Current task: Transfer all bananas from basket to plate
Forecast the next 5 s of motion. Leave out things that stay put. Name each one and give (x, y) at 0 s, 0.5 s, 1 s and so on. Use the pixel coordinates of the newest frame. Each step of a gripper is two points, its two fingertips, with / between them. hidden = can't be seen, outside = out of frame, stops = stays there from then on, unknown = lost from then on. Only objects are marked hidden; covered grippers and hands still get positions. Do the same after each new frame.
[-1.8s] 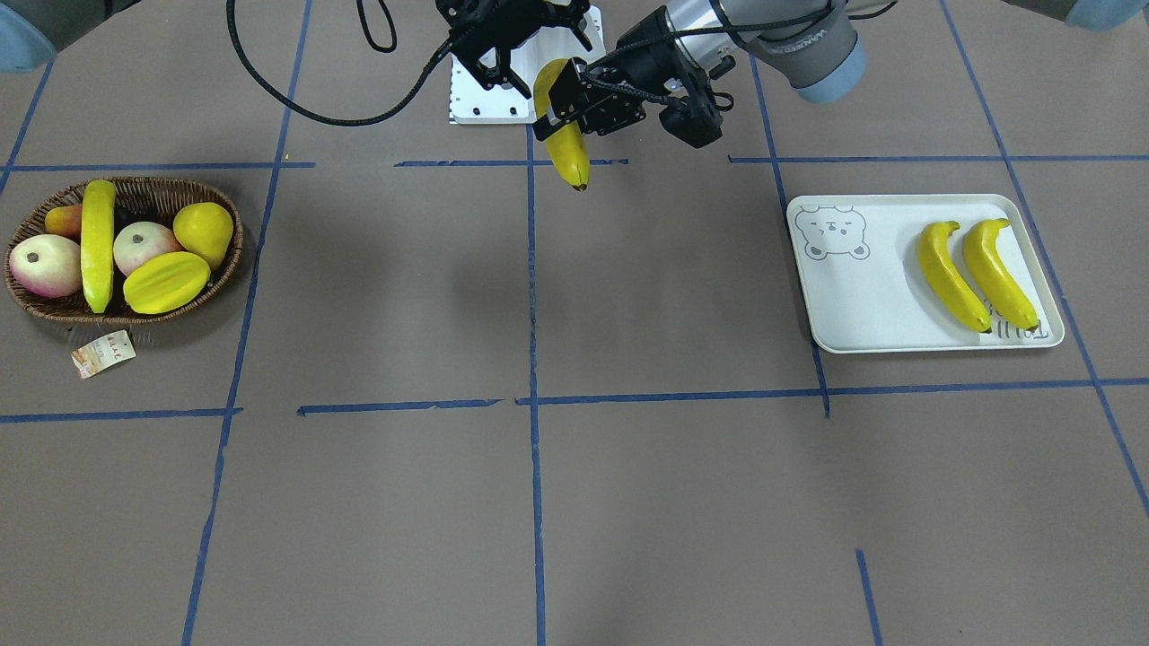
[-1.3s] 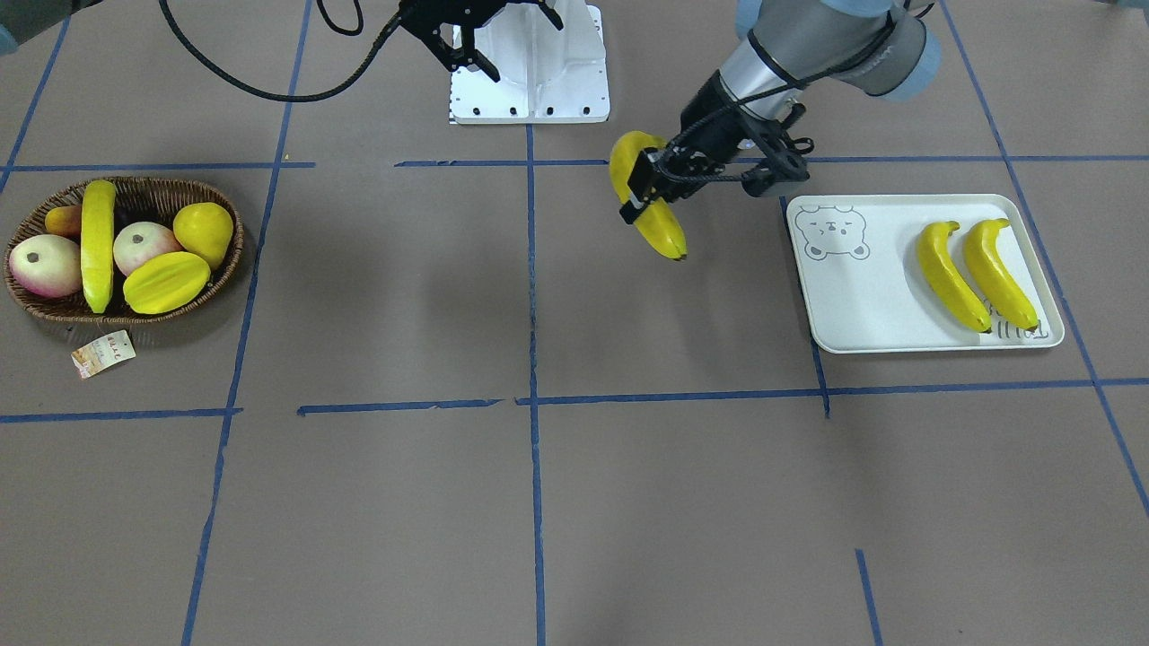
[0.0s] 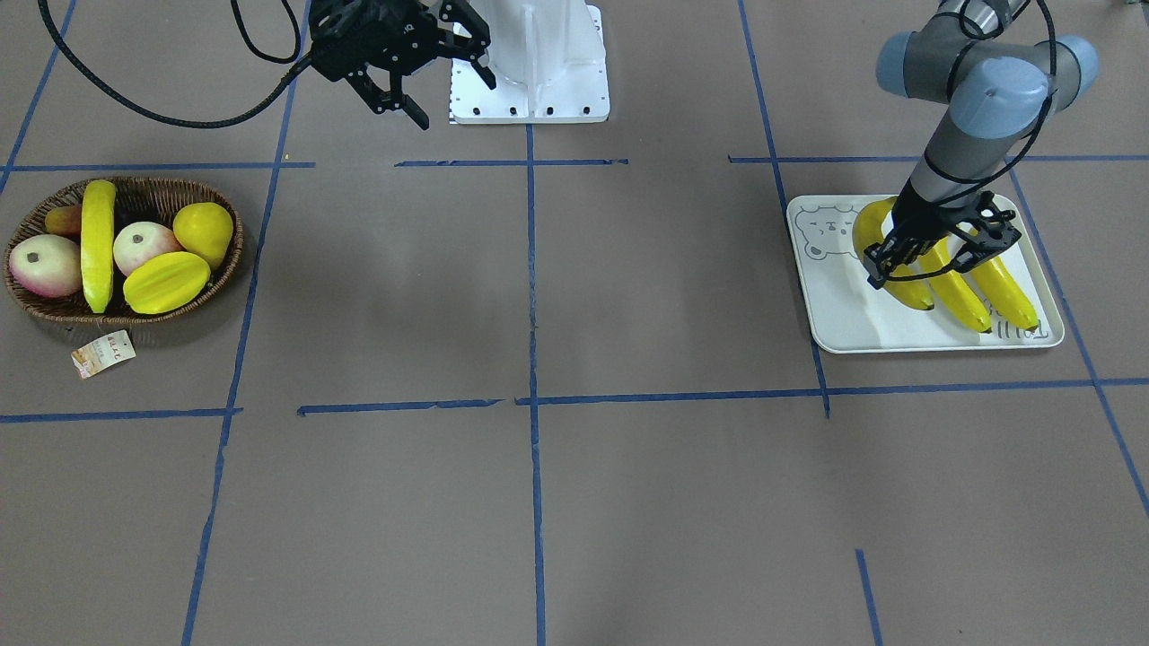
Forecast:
yellow banana: (889, 257) (892, 264) (896, 272) stops
greenish-yellow banana: (97, 244) (97, 244) (97, 244) (97, 244) (97, 244) (97, 244) (97, 244) (97, 244) (97, 243) (96, 241) (120, 232)
robot's left gripper: (888, 277)/(872, 285) (905, 285)/(889, 293) (933, 275)/(887, 294) (929, 256)/(880, 273) (916, 243)/(867, 260) (901, 242)/(853, 259) (896, 242)/(848, 259) (894, 243)/(846, 259) (894, 243)/(845, 259) (892, 243)/(843, 259) (857, 244)/(809, 257)
robot's right gripper: (495, 90)/(433, 127) (491, 91)/(429, 128) (423, 119)/(358, 145) (293, 142)/(221, 154) (178, 154)/(100, 167) (131, 174)/(55, 187) (121, 190)/(46, 201) (126, 201)/(56, 211) (107, 199)/(75, 204) (39, 183)/(5, 186) (154, 182)/(124, 192)

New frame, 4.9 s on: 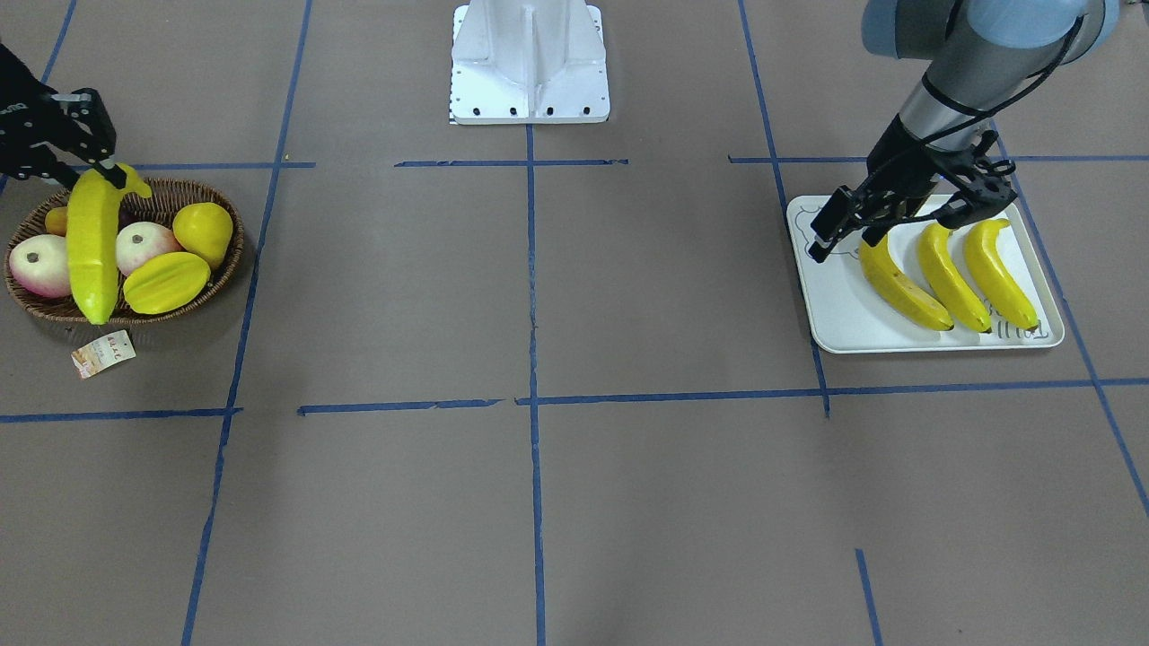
greenish-yellow banana: (95, 239) (271, 194) (447, 149) (546, 121) (554, 114) (562, 119) (596, 148) (629, 176) (677, 207) (746, 240) (815, 273)
robot's left gripper: (866, 244)/(817, 258) (782, 233)/(739, 237) (683, 196)/(650, 185) (611, 165)/(574, 147) (567, 153)/(528, 134) (552, 147)/(527, 134) (544, 143)/(529, 135) (566, 166)/(552, 162) (720, 254)/(703, 256) (835, 282)/(818, 288) (858, 299)/(842, 306)
robot's right gripper: (127, 182)/(96, 192) (379, 144)/(350, 156) (529, 89)/(503, 104) (562, 69)/(538, 85) (565, 64)/(541, 81) (565, 63)/(541, 79) (568, 53)/(538, 75) (576, 24)/(514, 69) (553, 48)/(490, 90) (534, 69)/(470, 107) (534, 71)/(469, 109)

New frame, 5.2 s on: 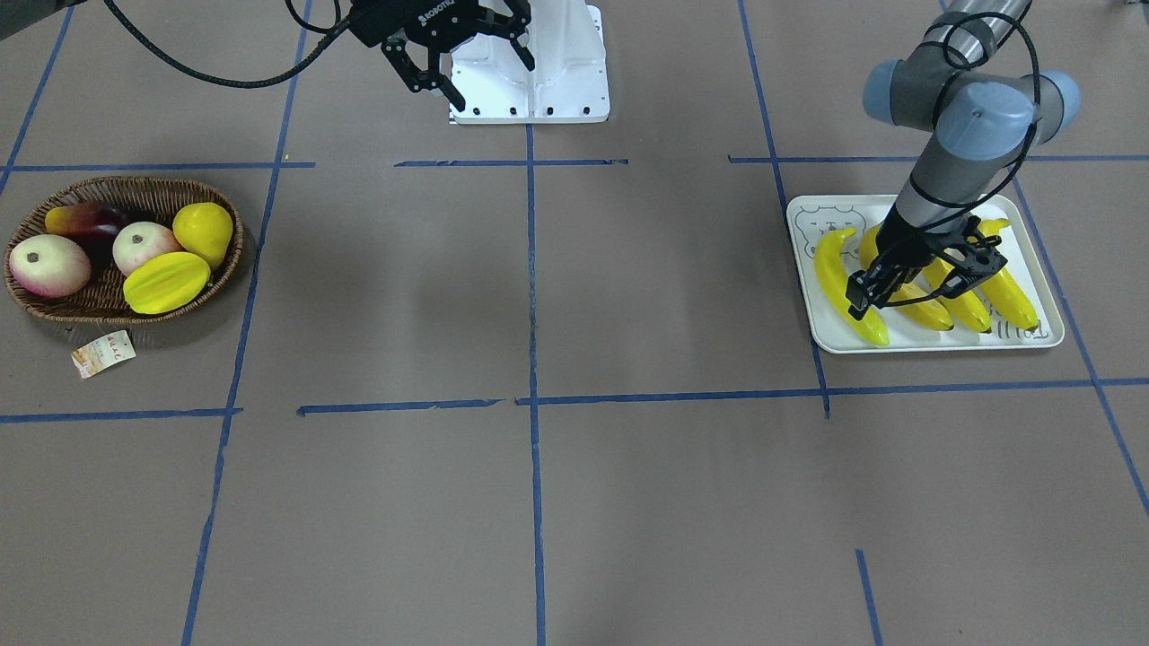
robot's left gripper: (871, 306)/(853, 315) (911, 277)/(861, 297) (1048, 235)/(975, 244) outside/(1125, 218) outside stops
robot's right gripper: (533, 72)/(469, 110) (480, 119)/(412, 147) (318, 222)/(232, 235) (65, 301)/outside outside outside outside outside stops

